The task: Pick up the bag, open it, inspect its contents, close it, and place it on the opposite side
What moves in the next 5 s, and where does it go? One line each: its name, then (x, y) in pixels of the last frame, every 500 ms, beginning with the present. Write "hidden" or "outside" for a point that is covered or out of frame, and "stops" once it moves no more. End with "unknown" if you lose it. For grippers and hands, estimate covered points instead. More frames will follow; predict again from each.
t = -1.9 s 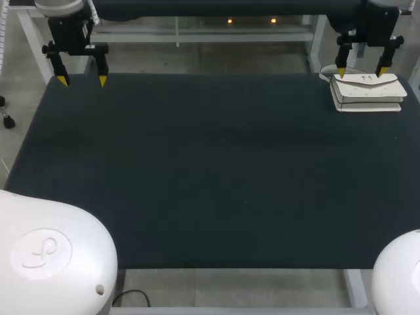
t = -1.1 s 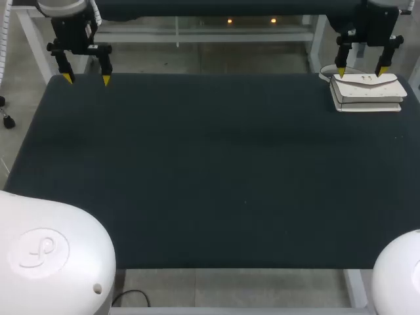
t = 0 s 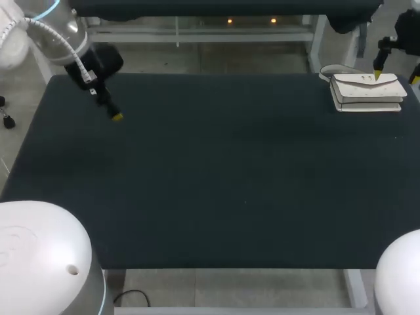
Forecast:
robot's left gripper: (112, 104) (120, 111) (132, 116) (143, 119) stops
robot's right gripper: (395, 78) (406, 83) (409, 85) (408, 86) (408, 85) (409, 87) (411, 84) (405, 86) (399, 86) (389, 83) (403, 82)

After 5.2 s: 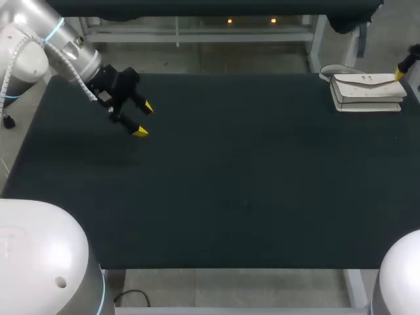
white handbag: (367, 91) (367, 91) (367, 91) (367, 91) (367, 91) (365, 92) (359, 95) (352, 97) (346, 99) (340, 103) (330, 107)
robot's right gripper: (411, 84) (410, 85) (407, 88) (403, 89) (401, 89) (400, 91) (400, 90) (395, 93) (381, 98) (376, 102) (363, 104)

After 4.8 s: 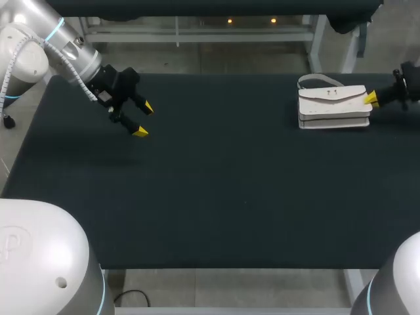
white handbag: (334, 106) (324, 110) (324, 111) (324, 111) (323, 111) (322, 112) (315, 116) (298, 124) (283, 132) (277, 137) (268, 140)
robot's right gripper: (369, 103) (358, 106) (362, 106) (360, 107) (356, 109) (355, 110) (350, 111) (324, 114) (319, 121) (312, 128) (309, 132)

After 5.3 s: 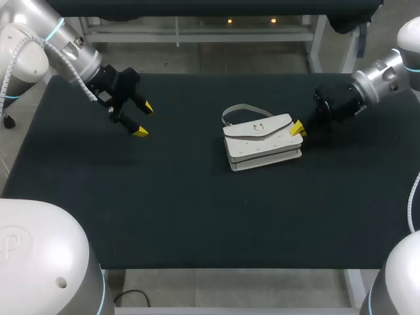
white handbag: (262, 141) (250, 144) (239, 147) (231, 144) (226, 143) (223, 144) (219, 144) stops
robot's right gripper: (298, 133) (280, 144) (274, 147) (265, 145) (260, 141) (256, 142) (253, 143) (250, 144) (256, 142) (268, 131) (264, 127)

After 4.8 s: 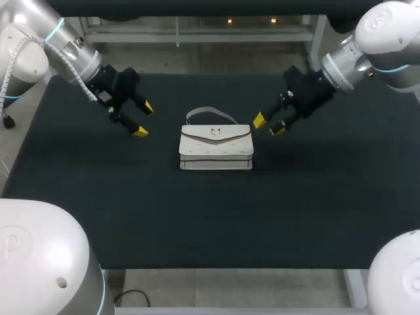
robot's left gripper: (146, 120) (146, 120) (152, 106) (162, 110) (165, 113) (169, 114) (175, 115) (179, 113) (181, 113) stops
robot's right gripper: (268, 127) (260, 125) (253, 123) (249, 132) (250, 134) (248, 142) (244, 147) (242, 149) (239, 149) stops

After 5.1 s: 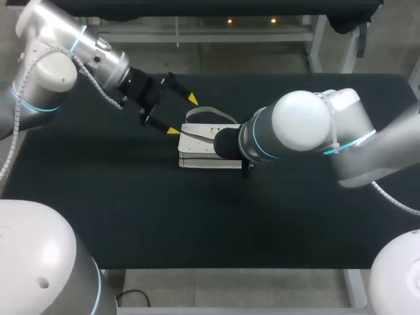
robot's left gripper: (185, 116) (193, 124) (200, 126) (201, 128) (202, 131) (203, 131) (203, 129) (200, 121) (200, 123) (199, 129) (201, 131)

